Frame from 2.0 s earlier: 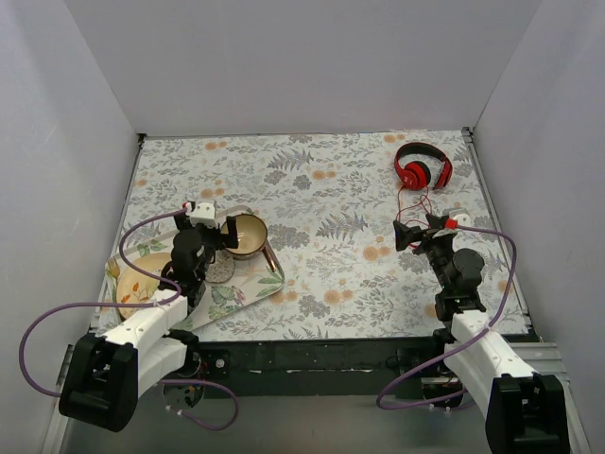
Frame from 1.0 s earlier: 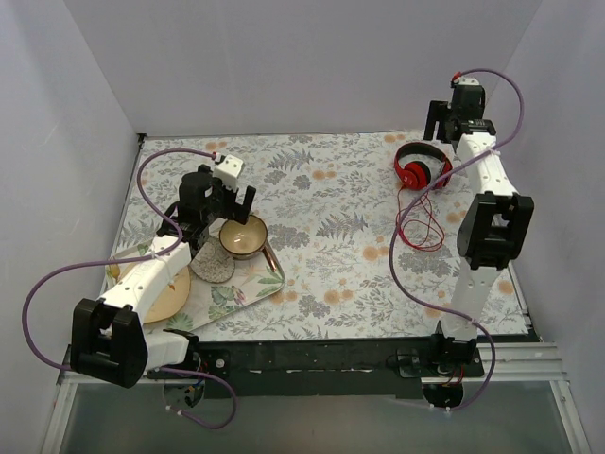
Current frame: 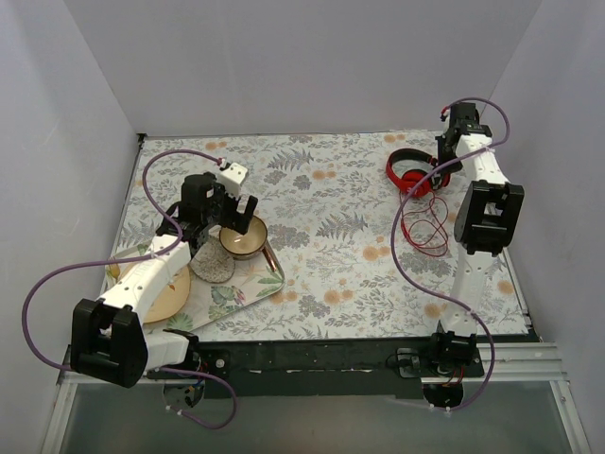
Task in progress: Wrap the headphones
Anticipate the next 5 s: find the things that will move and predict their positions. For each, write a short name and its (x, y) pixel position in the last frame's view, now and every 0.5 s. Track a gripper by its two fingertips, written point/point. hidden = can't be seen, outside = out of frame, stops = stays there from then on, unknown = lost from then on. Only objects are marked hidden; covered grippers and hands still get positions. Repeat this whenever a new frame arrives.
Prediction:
red headphones with cable: (417, 173) (376, 164) (321, 185) (301, 195) (296, 198) (281, 156) (273, 131) (245, 92) (192, 51) (120, 41) (132, 59)
robot's left gripper: (224, 199)/(253, 215) (239, 187)/(267, 203) (261, 173)/(289, 190) (259, 182)/(273, 188) (269, 191)/(271, 192) (251, 146)/(253, 146) (246, 130)/(248, 130) (204, 75)/(206, 74) (141, 48)/(143, 47) (88, 63)/(90, 61) (93, 71)/(95, 70)
robot's right gripper: (446, 172)/(446, 172) (410, 153)/(411, 152) (342, 173)/(342, 172) (331, 175)/(332, 174) (314, 185)/(334, 165) (316, 217)/(337, 187) (318, 223)/(340, 201) (325, 224)/(342, 210) (345, 221)/(345, 221) (425, 224)/(425, 224) (441, 233)/(441, 233)

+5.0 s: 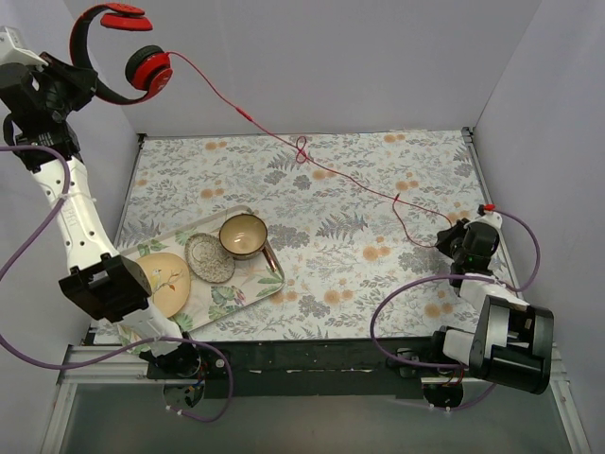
red headphones with cable: (124, 55) (234, 115) (245, 108) (237, 68) (237, 68) (238, 70) (239, 71) (250, 78) (271, 111) (276, 149) (296, 200)
robot's left gripper: (93, 72)/(95, 70) (204, 120)/(207, 120) (212, 109)/(214, 108) (203, 60)/(205, 60) (204, 60)/(206, 60) (205, 64)/(207, 64) (205, 65)/(208, 65) (221, 84)/(223, 83) (241, 117)/(243, 116) (235, 134)/(238, 134) (270, 168)/(272, 169)
robot's right gripper: (441, 233)/(441, 233) (361, 215)/(384, 207) (345, 214)/(369, 198) (303, 218)/(324, 195) (298, 213)/(320, 197) (311, 216)/(336, 199) (282, 215)/(290, 207) (285, 249)/(285, 249) (282, 256)/(282, 256) (313, 246)/(313, 246) (349, 176)/(349, 176)

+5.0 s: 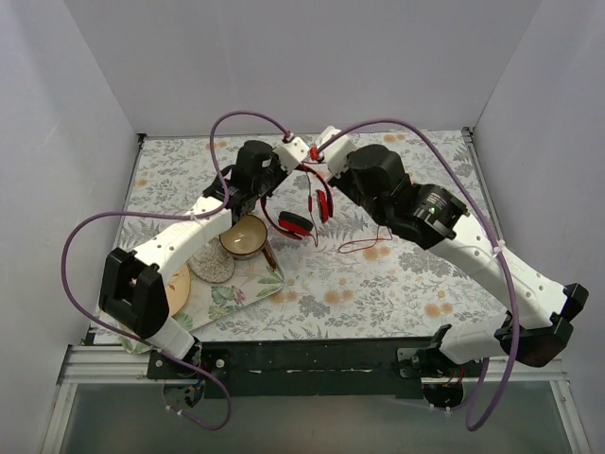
red headphones with cable: (298, 203) (319, 242) (328, 256) (334, 265) (346, 272) (351, 258) (350, 212) (350, 155) (329, 110) (287, 89) (261, 118)
robot's left gripper: (274, 170)/(275, 172) (299, 203)/(301, 206) (315, 219)/(316, 221) (319, 229)/(320, 232) (336, 237)/(337, 240) (339, 215)/(340, 218) (335, 199)/(337, 201) (318, 131)/(320, 132) (284, 92)/(287, 93) (240, 79)/(242, 78) (216, 111)/(219, 110)
robot's right gripper: (350, 170)/(350, 170) (377, 115)/(377, 115) (392, 104)/(392, 104) (380, 109)/(380, 109) (389, 120)/(389, 120) (401, 150)/(401, 150) (387, 151)/(387, 151) (318, 195)/(323, 191) (319, 213)/(319, 212) (289, 246)/(289, 246) (271, 266)/(271, 266)

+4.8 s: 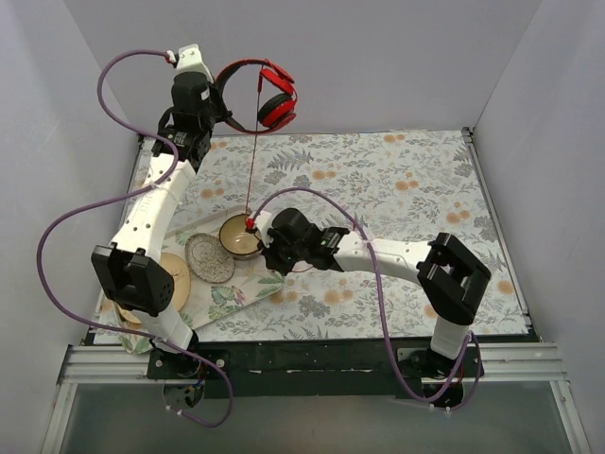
red headphones with cable: (259, 96) (265, 157) (283, 179) (299, 198) (313, 203) (322, 173) (317, 128) (287, 91) (262, 87) (249, 101) (246, 108)
robot's left gripper: (218, 98)/(220, 97) (228, 142)/(230, 143) (251, 148)/(253, 150) (279, 173)/(281, 175) (294, 181)/(296, 183) (298, 135)/(300, 136) (290, 100)/(292, 101) (257, 81)/(260, 81) (213, 87)/(216, 86) (201, 93)/(204, 93) (197, 95)/(200, 95)
robot's right gripper: (267, 266)/(267, 266) (291, 225)/(291, 225) (312, 182)/(312, 182) (363, 148)/(363, 148) (351, 154)/(351, 154) (315, 193)/(318, 189) (300, 213)/(306, 208) (298, 226)/(298, 226) (273, 258)/(273, 258) (292, 255)/(292, 255) (293, 254)/(293, 254)

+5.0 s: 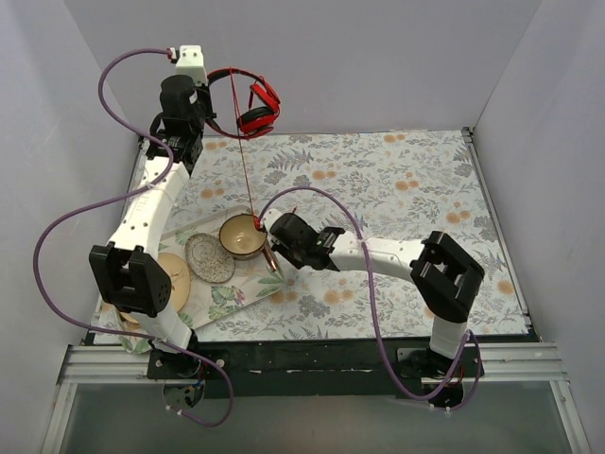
red headphones with cable: (245, 104) (264, 160) (282, 189) (295, 203) (306, 211) (312, 196) (317, 167) (318, 147) (286, 122) (266, 150) (281, 195)
robot's left gripper: (197, 93)/(200, 93) (222, 135)/(225, 136) (255, 165)/(257, 167) (270, 174)/(272, 177) (282, 182)/(284, 184) (287, 164)/(289, 166) (289, 133)/(292, 135) (285, 120)/(288, 121) (241, 106)/(244, 106) (221, 144)/(224, 145) (254, 178)/(256, 180)
robot's right gripper: (294, 254)/(294, 254) (313, 215)/(313, 215) (342, 148)/(342, 148) (343, 136)/(343, 136) (349, 160)/(349, 160) (324, 164)/(324, 164) (315, 169)/(319, 166) (320, 188)/(321, 188) (292, 214)/(293, 213) (277, 254)/(278, 253) (294, 213)/(295, 213)

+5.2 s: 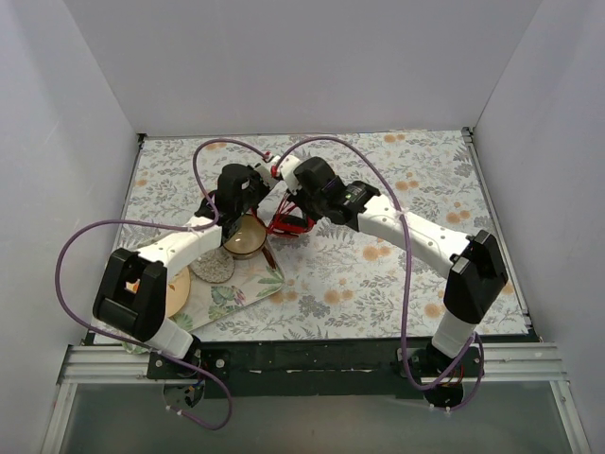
red headphones with cable: (289, 208) (296, 216) (304, 227) (307, 240) (310, 246) stops
robot's left gripper: (259, 179)/(261, 181) (270, 190)/(272, 192) (282, 201)/(283, 203) (288, 217)/(289, 218) (291, 223)/(294, 226) (289, 213)/(298, 221) (312, 220)/(319, 231) (314, 233)/(316, 237) (314, 235)/(316, 238) (314, 236)/(316, 239) (311, 233)/(317, 243)
robot's right gripper: (308, 204)/(309, 203) (318, 189)/(318, 188) (327, 198)/(328, 197) (332, 218)/(333, 218) (337, 236)/(338, 236) (338, 236)/(339, 235) (338, 236)/(339, 235) (337, 236)/(339, 234) (336, 237)/(346, 231) (345, 239)/(362, 227) (343, 235)/(361, 223)

